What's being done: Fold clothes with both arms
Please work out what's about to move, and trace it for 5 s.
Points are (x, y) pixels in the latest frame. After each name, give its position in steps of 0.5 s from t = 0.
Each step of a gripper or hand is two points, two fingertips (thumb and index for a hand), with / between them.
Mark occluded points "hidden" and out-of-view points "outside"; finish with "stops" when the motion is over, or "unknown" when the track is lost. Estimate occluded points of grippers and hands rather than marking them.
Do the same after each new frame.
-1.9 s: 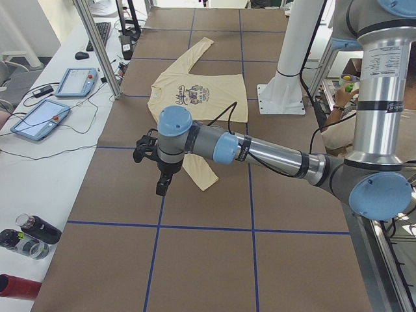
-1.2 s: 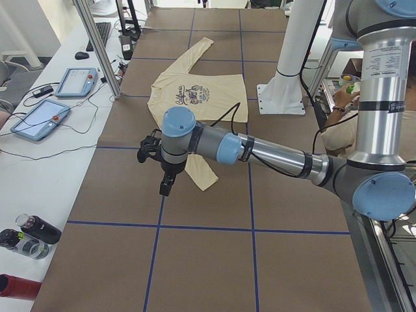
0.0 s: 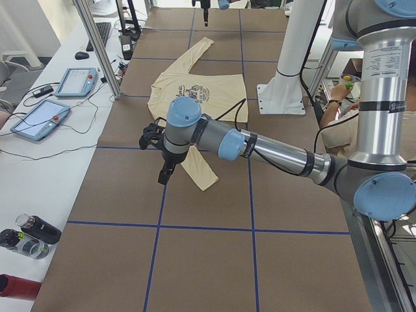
operator's hand: (348, 86)/(351, 90) (349, 90)/(353, 94) stops
robot's right gripper: (207, 28)/(207, 24) (205, 36)/(207, 32) (204, 39)/(206, 35) (204, 39)/(206, 35) (204, 39)/(206, 37) (204, 39)/(204, 38) (195, 38)/(196, 38) (180, 47)/(181, 47) (171, 59)/(171, 59) (166, 72)/(167, 72) (175, 85)/(175, 84)

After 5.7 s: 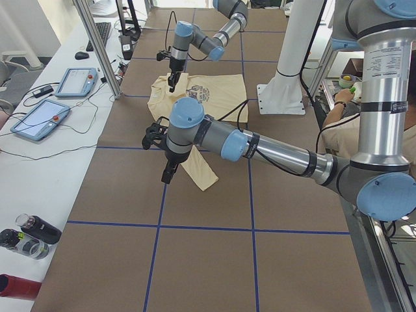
robot's left gripper: (168, 180)/(178, 160) (167, 178)/(177, 158) (174, 171)/(183, 152) (186, 180)/(193, 163) (195, 189)/(199, 172) (201, 191)/(204, 174) (202, 192)/(204, 177) (202, 193)/(204, 179) stops
robot's right gripper: (172, 92)/(172, 92) (170, 99)/(173, 96) (175, 92)/(180, 87) (180, 68)/(185, 63) (187, 49)/(190, 44) stops

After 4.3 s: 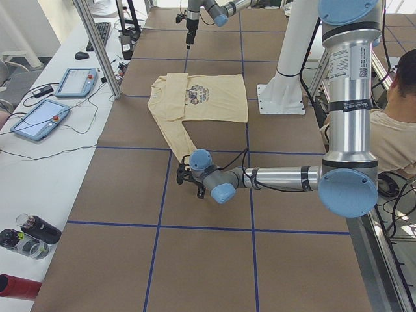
pale yellow long-sleeve shirt: (192, 109) (192, 109) (192, 109) (193, 108) (193, 107) (194, 104) (195, 99) stops
robot's left gripper: (202, 194)/(204, 180) (203, 194)/(205, 180) (203, 192)/(205, 182) (204, 186)/(204, 185) (198, 149)/(198, 149) (183, 96)/(183, 96) (182, 66)/(182, 66) (185, 57)/(185, 56) (185, 59)/(185, 52) (190, 65)/(189, 51) (191, 71)/(189, 57)
robot's right gripper: (189, 50)/(192, 45) (189, 50)/(192, 45) (189, 50)/(193, 45) (190, 50)/(193, 45) (190, 49)/(193, 44) (191, 45)/(193, 40) (190, 42)/(192, 36) (190, 41)/(192, 35) (189, 41)/(192, 35) (198, 51)/(203, 46) (219, 67)/(226, 63)

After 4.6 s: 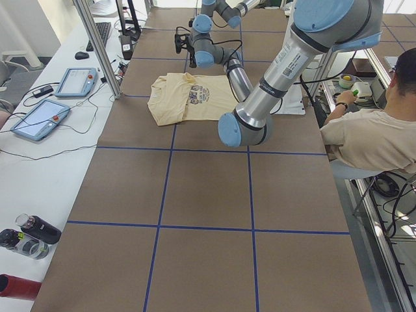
robot's left gripper: (191, 66)/(189, 52) (190, 72)/(189, 57) (190, 72)/(189, 57) (191, 72)/(189, 57) (191, 72)/(189, 57) (191, 71)/(189, 57) (191, 72)/(189, 57) (195, 83)/(192, 69) (225, 104)/(221, 92) (247, 117)/(242, 107) (248, 119)/(243, 110)
robot's right gripper: (201, 54)/(206, 49) (221, 69)/(228, 65) (233, 75)/(239, 71) (237, 77)/(243, 73) (238, 78)/(244, 74) (239, 78)/(242, 75) (240, 77)/(242, 76) (242, 73)/(242, 73) stops

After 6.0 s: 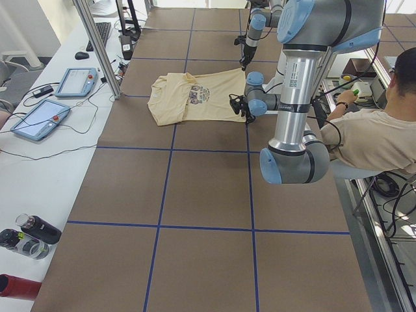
pale yellow long-sleeve shirt: (197, 97) (194, 97) (192, 96) (187, 96) (181, 97) (176, 97) stops
operator's hand: (354, 92)/(358, 97) (359, 95)/(363, 100) (364, 98)/(368, 103) outside outside outside outside outside outside (363, 94)/(368, 99) outside
robot's left gripper: (246, 122)/(243, 117) (245, 117)/(245, 117) (245, 102)/(245, 101) (219, 94)/(218, 94) (189, 98)/(189, 98) (172, 101)/(172, 101) (163, 107)/(163, 106) (159, 111)/(159, 111) (157, 112)/(157, 112) (156, 115)/(156, 114) (152, 118)/(151, 115)
robot's right gripper: (244, 70)/(244, 70) (243, 70)/(243, 70) (238, 64)/(238, 64) (219, 58)/(219, 58) (194, 59)/(194, 58) (178, 60)/(178, 60) (171, 66)/(171, 66) (169, 69)/(169, 69) (168, 71)/(170, 70) (165, 73)/(169, 70) (163, 72)/(171, 68)

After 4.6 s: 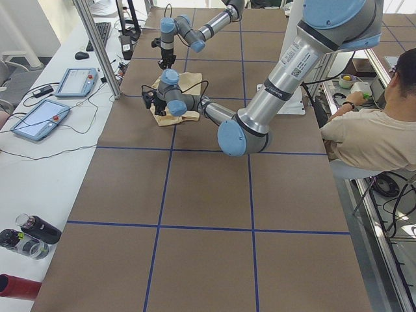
pale yellow long-sleeve shirt: (176, 99) (176, 99) (176, 99) (176, 99) (176, 99) (176, 99) (176, 99) (193, 96) (211, 92) (217, 91) (217, 91)
operator's hand: (363, 94)/(368, 99) outside outside outside outside outside outside outside outside outside (363, 107)/(356, 109)
robot's left gripper: (156, 115)/(156, 115) (151, 118)/(150, 115) (150, 113)/(148, 109) (153, 109)/(151, 104) (154, 110)/(152, 105) (154, 110)/(153, 106) (154, 110)/(153, 106) (155, 108)/(154, 103) (164, 103)/(162, 98) (189, 109)/(187, 102) (207, 117)/(204, 111)
robot's right gripper: (165, 73)/(169, 70) (165, 71)/(172, 68) (182, 72)/(190, 68) (190, 75)/(199, 73) (193, 76)/(202, 74) (195, 76)/(203, 74) (200, 75)/(200, 75) (228, 73)/(228, 72) (257, 78)/(258, 77) (244, 71)/(251, 67) (228, 65)/(237, 62)

